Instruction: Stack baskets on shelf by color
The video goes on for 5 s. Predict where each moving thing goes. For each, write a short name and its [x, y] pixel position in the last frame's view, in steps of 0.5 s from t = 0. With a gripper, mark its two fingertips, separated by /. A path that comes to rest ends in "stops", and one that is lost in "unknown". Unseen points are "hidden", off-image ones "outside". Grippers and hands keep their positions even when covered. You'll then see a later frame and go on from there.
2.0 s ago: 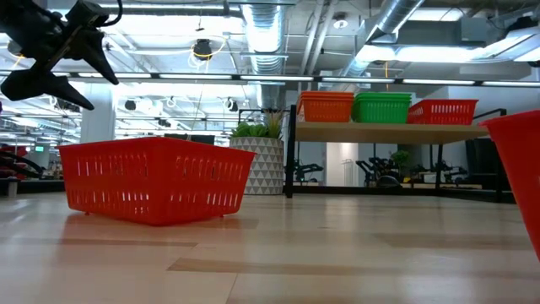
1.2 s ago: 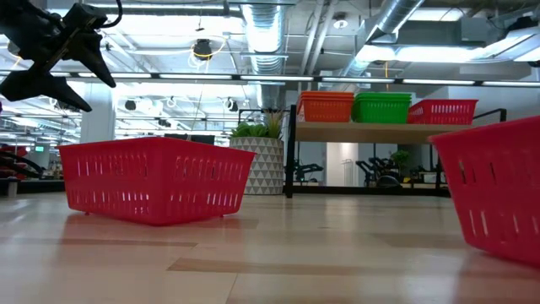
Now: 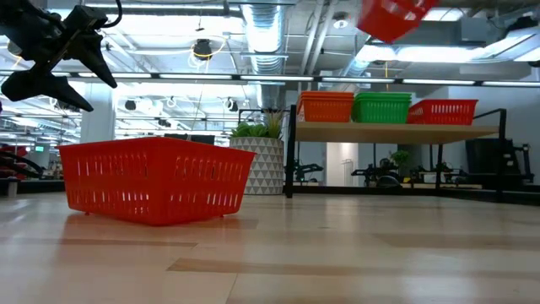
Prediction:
red plastic basket: [395, 12] [427, 47] [434, 66] [435, 76] [435, 82] [435, 84] [435, 86] [437, 89] [440, 92] [441, 102] [441, 109]
robot's right gripper: outside [440, 38]/[440, 38] [453, 60]/[453, 60] [447, 74]/[447, 74] [450, 76]/[450, 76] [449, 78]/[449, 78] [449, 80]/[448, 80] [446, 87]/[444, 86] [447, 87]/[443, 86] [440, 68]/[435, 65] [430, 30]/[426, 37]

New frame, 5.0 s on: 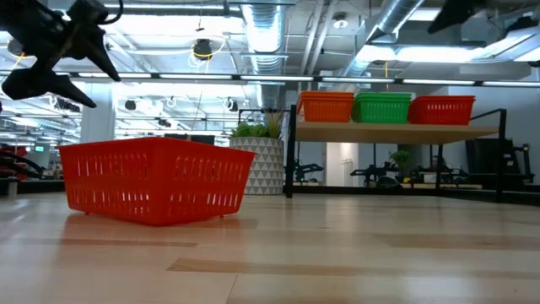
red plastic basket: [157, 179] [157, 179] [195, 180] [236, 182] [344, 184] [350, 185] [350, 185] [350, 185] [346, 184] [340, 184] [334, 183]
robot's left gripper: [96, 107]/[119, 84] [84, 120]/[106, 91] [72, 163]/[90, 136] [194, 203]/[221, 168] [345, 159]/[371, 120] [325, 109]/[346, 74] [254, 5]/outside outside outside outside outside
robot's right gripper: [430, 30]/[426, 37] outside/[396, 8] outside outside outside outside outside [373, 54]/[350, 85] [393, 143]/[369, 156] [338, 89]/[330, 94] [338, 136]/[328, 137]

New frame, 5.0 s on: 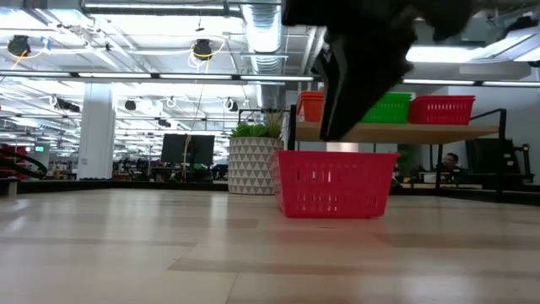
red plastic basket: [334, 183] [329, 183] [327, 110] [325, 19] [366, 32] [408, 46] [441, 59] [439, 69] [436, 78] [434, 86] [435, 89]
robot's left gripper: outside outside outside outside outside outside [175, 6]/outside stops
robot's right gripper: [338, 136]/[328, 137] [338, 177]/[330, 174] [332, 186]/[331, 185] outside [436, 15]/[436, 15] [460, 59]/[460, 59] [442, 62]/[442, 62] [433, 77]/[433, 77] [441, 82]/[441, 82] [443, 87]/[442, 87] [443, 89]/[440, 89]

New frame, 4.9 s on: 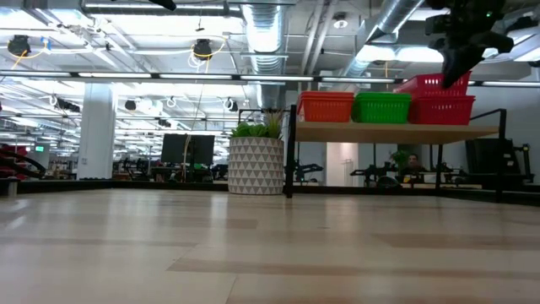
red plastic basket: [434, 88] [438, 94] [440, 106] stops
robot's left gripper: [174, 8]/outside [174, 8]/outside [175, 10]/outside [176, 11]/outside outside outside [154, 40]/[153, 8] [136, 55]/[131, 25] [135, 70]/[132, 41] stops
robot's right gripper: [443, 89]/[441, 89] [444, 94]/[439, 93] [439, 79]/[431, 76] outside outside outside outside outside/[471, 10] outside/[466, 3] outside/[452, 32] outside

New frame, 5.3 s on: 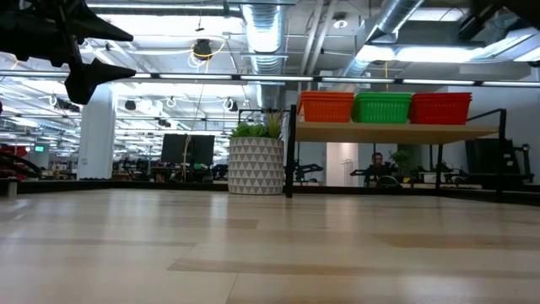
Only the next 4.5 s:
robot's left gripper: [135, 72]/[132, 41] [134, 73]/[131, 40] [130, 88]/[129, 59] [129, 91]/[127, 64] [128, 97]/[128, 74] [129, 93]/[127, 70] [130, 53]/[103, 20] [132, 69]/[106, 34] [134, 72]/[111, 39] [134, 73]/[111, 39]
robot's right gripper: outside outside outside/[448, 16] [443, 32]/[424, 55] [435, 69]/[419, 89] stops

